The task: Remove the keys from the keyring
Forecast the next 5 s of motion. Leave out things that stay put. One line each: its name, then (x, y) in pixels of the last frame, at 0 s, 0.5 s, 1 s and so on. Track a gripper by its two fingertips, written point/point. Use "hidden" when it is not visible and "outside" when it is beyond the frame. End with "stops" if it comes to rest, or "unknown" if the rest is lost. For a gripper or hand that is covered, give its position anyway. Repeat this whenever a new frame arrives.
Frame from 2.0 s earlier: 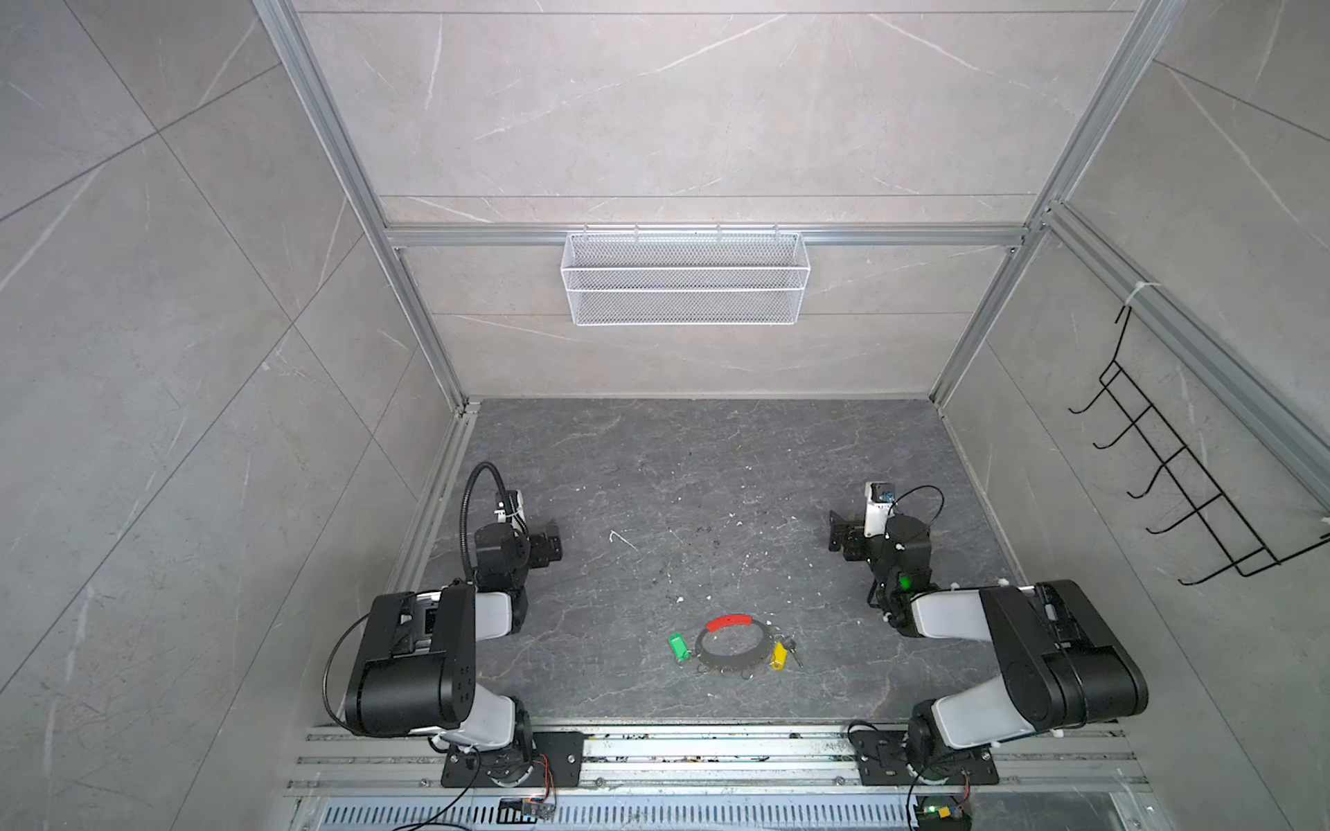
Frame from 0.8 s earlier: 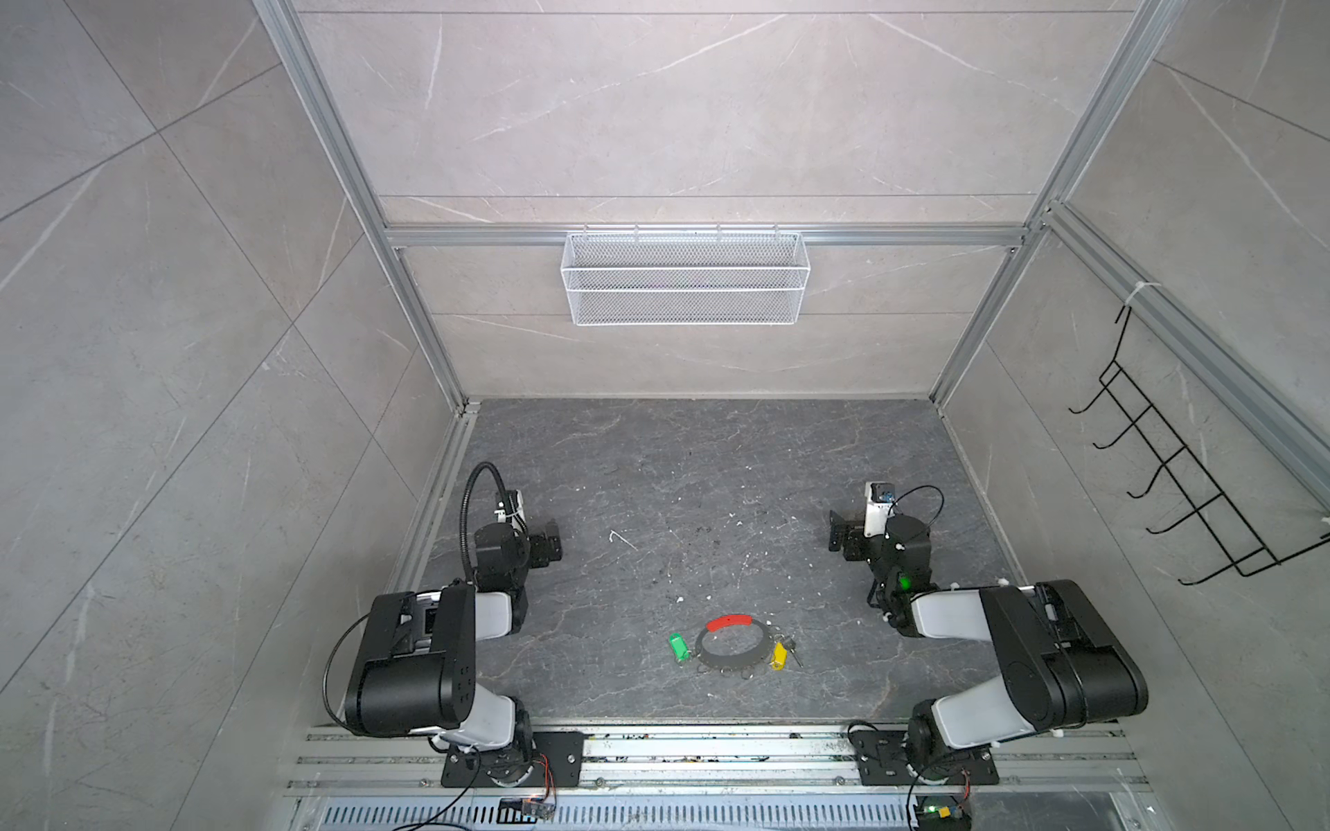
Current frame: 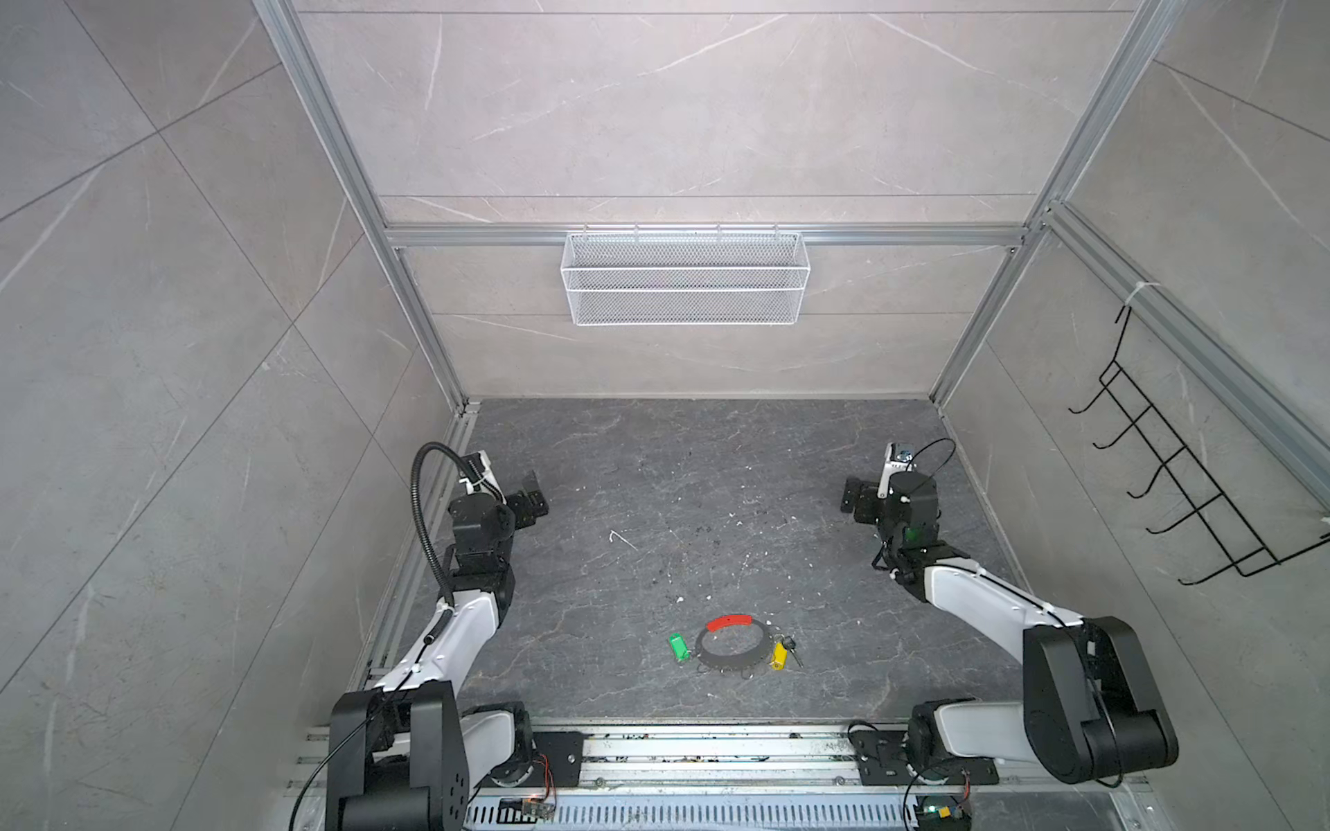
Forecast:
large metal keyring with red grip: (731, 642) (731, 642) (731, 642) (731, 642) (731, 642) (733, 641) (735, 628) (737, 608) (739, 588) (733, 581) (720, 582)
key with yellow tag: (781, 652) (781, 652) (781, 652) (781, 652) (781, 654) (781, 657) (772, 643) (756, 618) (740, 592) (731, 579) (727, 575)
left gripper: (534, 480)/(546, 507) (519, 474)/(532, 490) (620, 511)/(623, 533) (672, 551)/(671, 570) (683, 571)/(683, 586) (687, 575)/(687, 589) (691, 566)/(690, 580) (696, 551)/(693, 563) (700, 536)/(697, 547) stops
right gripper: (848, 482)/(842, 509) (848, 470)/(833, 494) (786, 554)/(789, 581) (762, 599)/(775, 626) (764, 615)/(780, 641) (769, 625)/(781, 647) (762, 612)/(771, 630) (748, 588)/(754, 601) (733, 563)/(736, 571) (726, 552)/(727, 558) (723, 550)/(724, 556)

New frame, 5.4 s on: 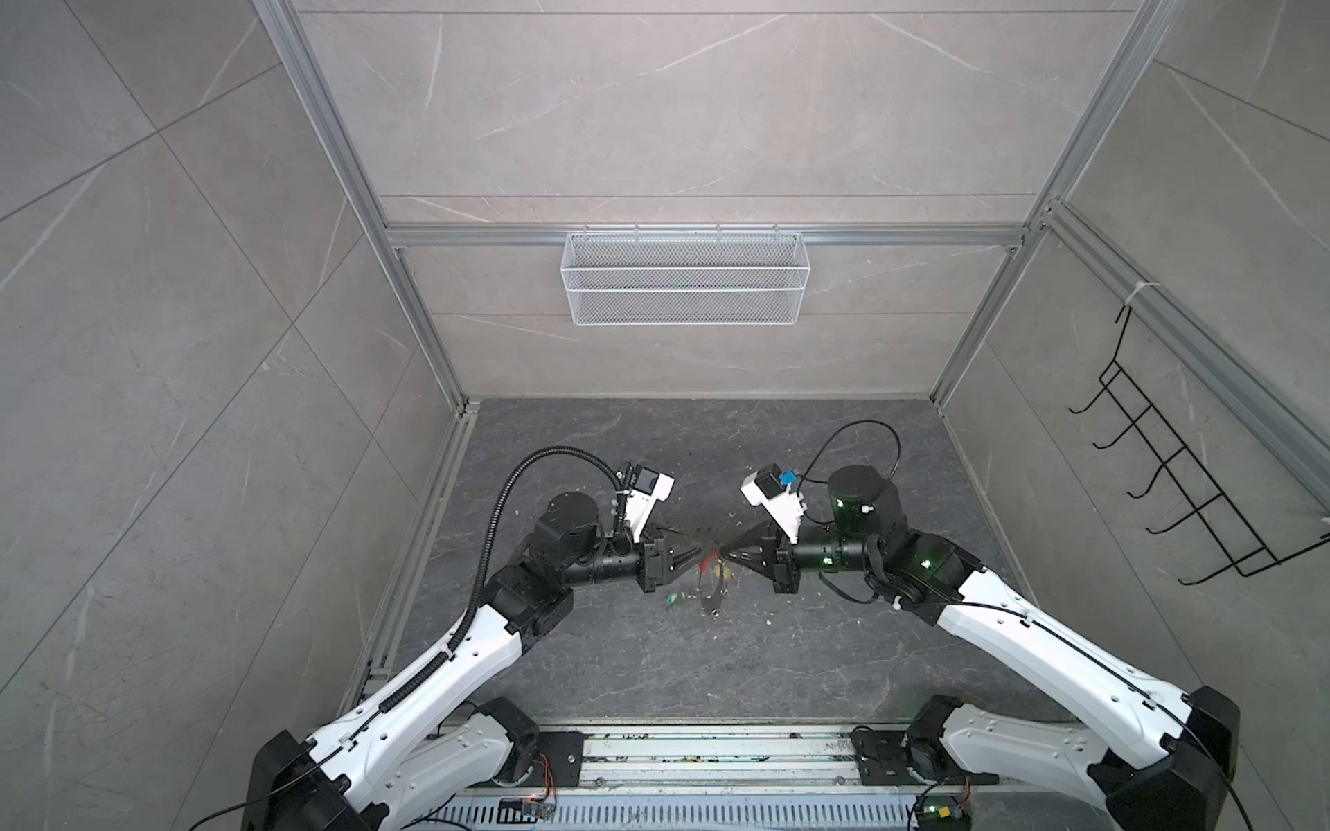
large metal keyring with red grip: (711, 584) (711, 583) (712, 582) (713, 582) (713, 578) (706, 553) stops
key with yellow tag: (723, 571) (724, 571) (725, 570) (725, 569) (717, 563) (706, 548) stops
key with green tag: (675, 598) (684, 598) (692, 597) (700, 596) (702, 598) (706, 575) (689, 597) (684, 589) (696, 575) (694, 575) (685, 591)
left gripper: (705, 548)/(702, 555) (707, 548)/(705, 555) (710, 548)/(708, 555) (713, 548)/(711, 555) (709, 544)/(709, 551) (692, 526)/(692, 534) (682, 530)/(682, 536) (672, 522)/(682, 534) stops
right gripper: (721, 548)/(721, 555) (720, 546)/(721, 553) (720, 544)/(721, 551) (719, 542)/(721, 548) (711, 534)/(713, 542) (713, 511)/(713, 521) (715, 513)/(715, 527) (699, 513)/(701, 528) (705, 505)/(709, 521) (702, 507)/(706, 521) (697, 514)/(701, 525)

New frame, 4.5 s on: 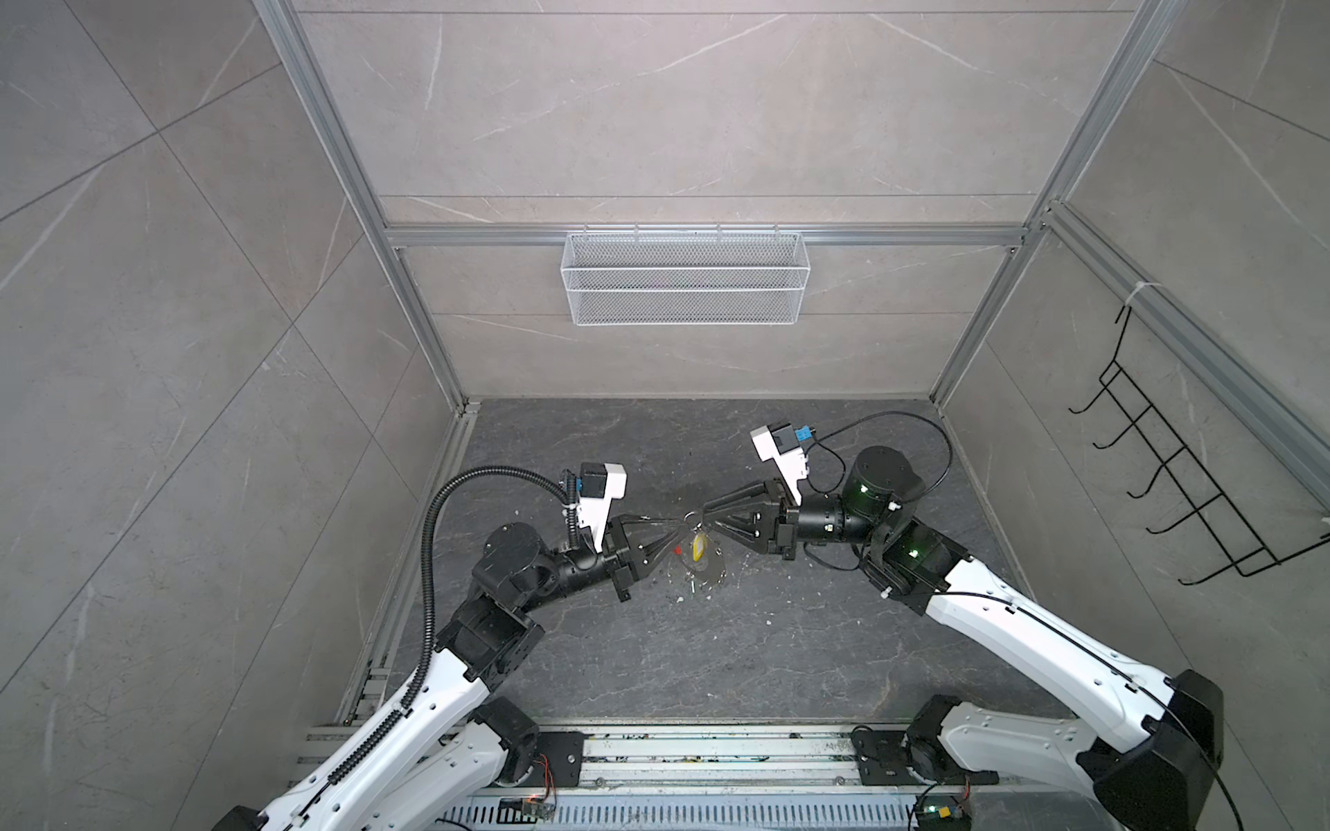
large metal keyring with red grip: (700, 551) (699, 556) (697, 560) (702, 569) (711, 579) (711, 584) (707, 578) (700, 564) (693, 549) stops
key with green tag: (694, 575) (685, 591) (686, 597) (695, 601) (706, 607) (709, 613) (704, 608) (692, 595) (680, 582) (688, 573) (700, 576)
left gripper: (661, 519)/(682, 528) (670, 525)/(687, 529) (678, 524)/(686, 537) (691, 527)/(691, 543) (703, 533)/(703, 544) (704, 535)/(704, 544) (698, 530)/(701, 538) (687, 519)/(695, 526) (676, 507)/(689, 513) (677, 505)/(688, 513) (683, 513)/(688, 525)
right gripper: (702, 507)/(706, 521) (697, 514)/(701, 525) (697, 520)/(700, 528) (705, 528)/(707, 535) (714, 534)/(716, 543) (712, 536)/(714, 544) (708, 527)/(712, 538) (704, 515)/(712, 529) (699, 503)/(711, 521) stops

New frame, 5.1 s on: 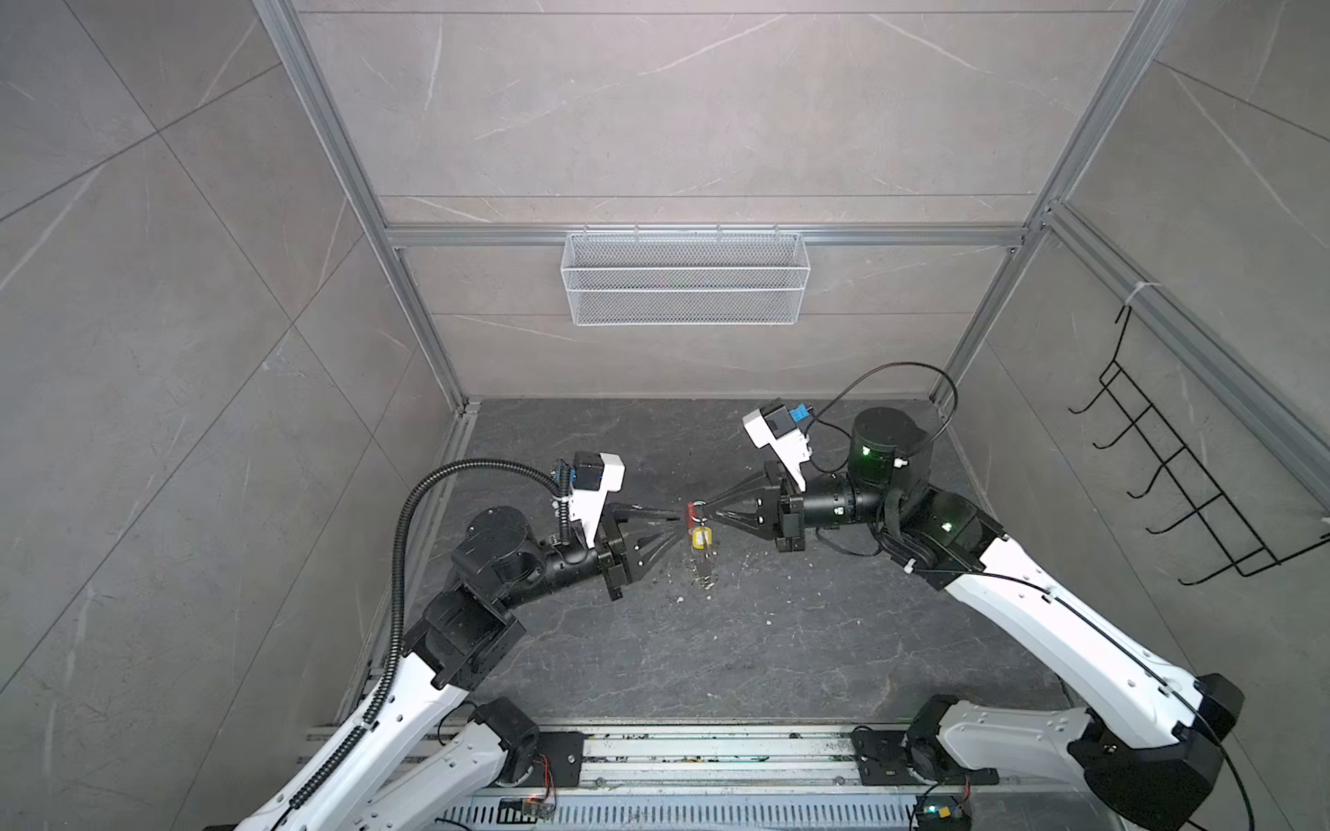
large metal keyring with red grip: (700, 546) (715, 573) (710, 571) (705, 568) (708, 570) (710, 573) (712, 573) (706, 568) (700, 563) (685, 547) (679, 537)
key with yellow tag: (700, 536) (715, 555) (711, 556) (707, 557) (710, 555) (711, 564) (711, 563) (708, 559) (701, 551) (687, 536) (680, 526)
key with green tag: (702, 578) (713, 602) (707, 600) (702, 597) (706, 599) (707, 604) (708, 605) (702, 600) (696, 592) (674, 577) (670, 567)
left gripper: (684, 515)/(688, 528) (706, 530)/(705, 542) (708, 530)/(707, 540) (710, 530)/(710, 538) (708, 530)/(707, 541) (702, 526)/(705, 540) (696, 524)/(703, 538) (692, 520)/(702, 532) (698, 516)/(699, 524) (686, 502)/(687, 510) (678, 492)/(679, 501)
right gripper: (702, 505)/(706, 515) (717, 530)/(719, 536) (715, 529)/(717, 535) (713, 528)/(715, 534) (714, 528)/(716, 535) (718, 534)/(720, 541) (716, 534)/(719, 541) (712, 528)/(715, 536) (709, 515)/(713, 525) (704, 490)/(708, 503) (696, 483)/(702, 498)

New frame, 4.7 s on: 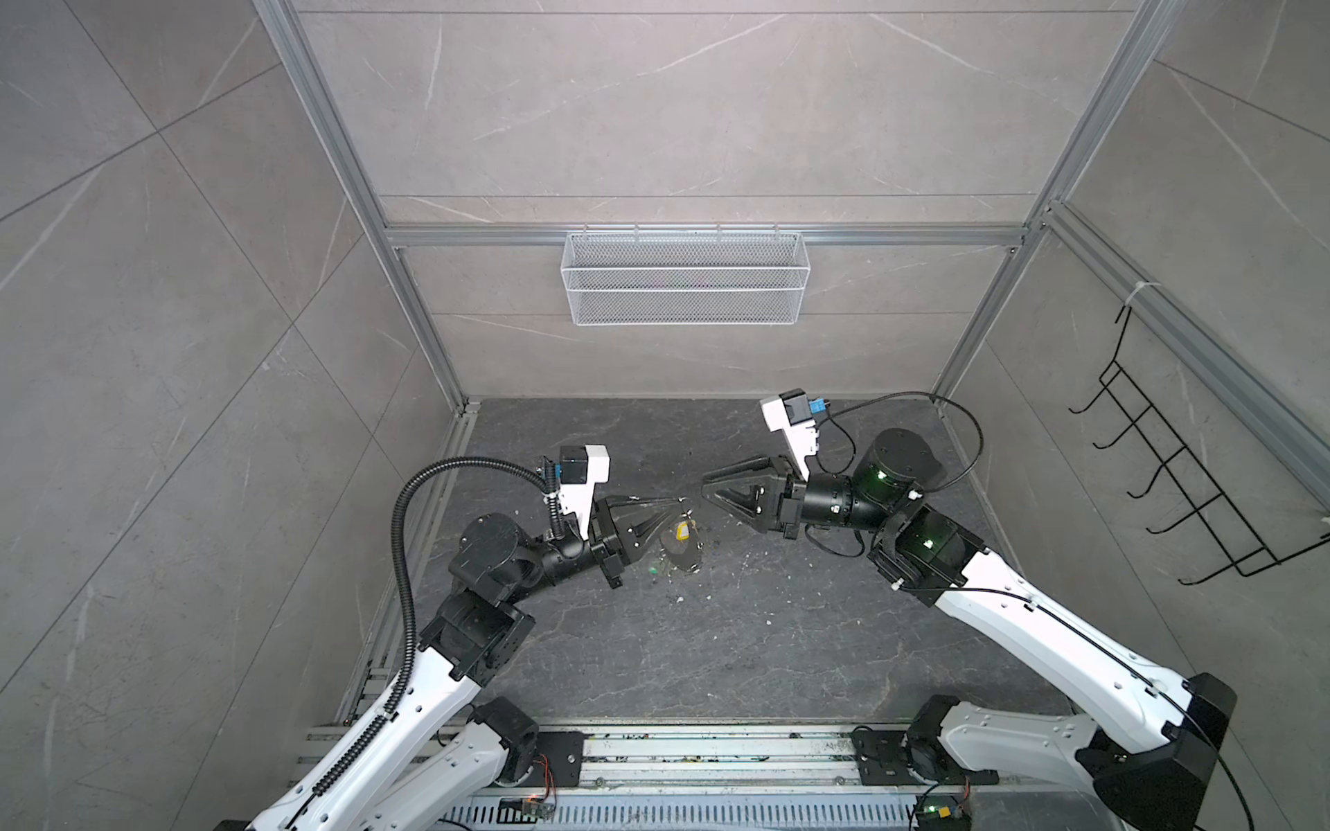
large metal keyring with red grip: (679, 540) (678, 536) (682, 534) (684, 540) (679, 544) (696, 551) (712, 558) (720, 560) (712, 565) (712, 569) (696, 556)
key with yellow tag: (682, 530) (679, 523) (678, 519) (679, 520) (678, 517) (694, 528) (710, 538) (721, 548) (717, 554) (713, 553) (696, 543)
key with green tag: (665, 571) (673, 564) (686, 562) (685, 571) (673, 580) (693, 585) (713, 590) (721, 588) (706, 595) (709, 600) (689, 584)
left gripper: (682, 497)/(682, 505) (676, 490)/(677, 498) (675, 485)/(675, 493) (678, 487)/(677, 495) (675, 488)/(675, 497) (679, 496)/(681, 508) (682, 504)/(686, 519) (695, 513)/(698, 530) (709, 522)/(707, 536) (705, 522)/(709, 533) (685, 510)/(697, 519)
right gripper: (702, 480)/(706, 494) (692, 486)/(698, 500) (688, 488)/(696, 502) (688, 487)/(693, 500) (679, 490)/(684, 503) (694, 502)/(698, 513) (709, 515)/(711, 524) (721, 522)/(723, 530) (719, 529)/(721, 536) (714, 532)/(716, 538) (733, 504)/(724, 529)

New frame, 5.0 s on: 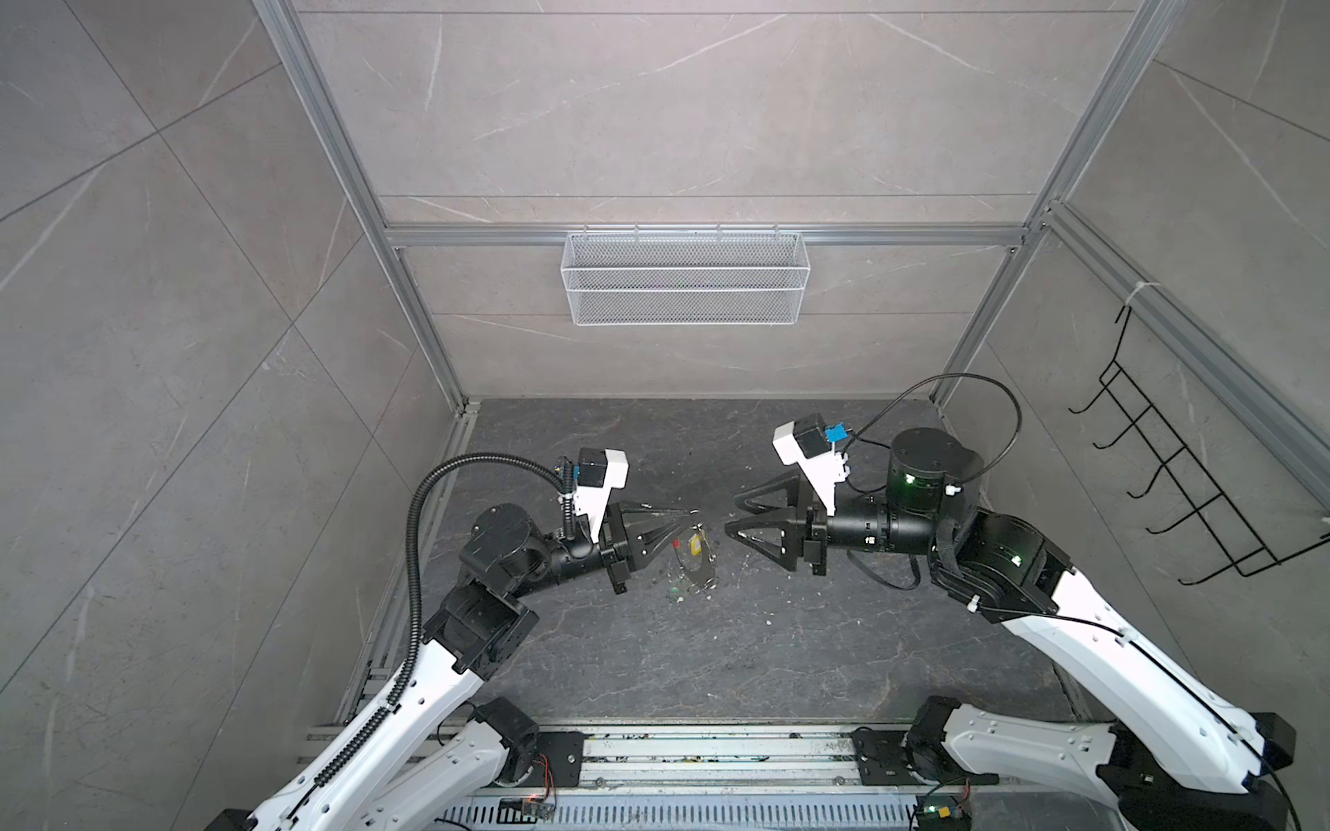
large metal keyring with red grip: (694, 555) (691, 547) (689, 541) (689, 539) (693, 542) (699, 551) (705, 560) (711, 568) stops
key with yellow tag: (694, 542) (694, 533) (692, 527) (690, 527) (693, 532) (699, 540) (705, 548) (711, 556) stops
key with green tag: (686, 582) (686, 576) (684, 573) (686, 570) (694, 571) (697, 580) (701, 589) (704, 597) stops
right gripper: (736, 501)/(725, 528) (710, 494)/(708, 514) (694, 491)/(696, 507) (693, 495)/(695, 507) (698, 503)/(700, 511) (705, 513)/(707, 521) (713, 523)/(715, 531) (718, 530)/(720, 538) (719, 536)/(721, 543) (719, 538)/(721, 544) (718, 521)/(716, 536)

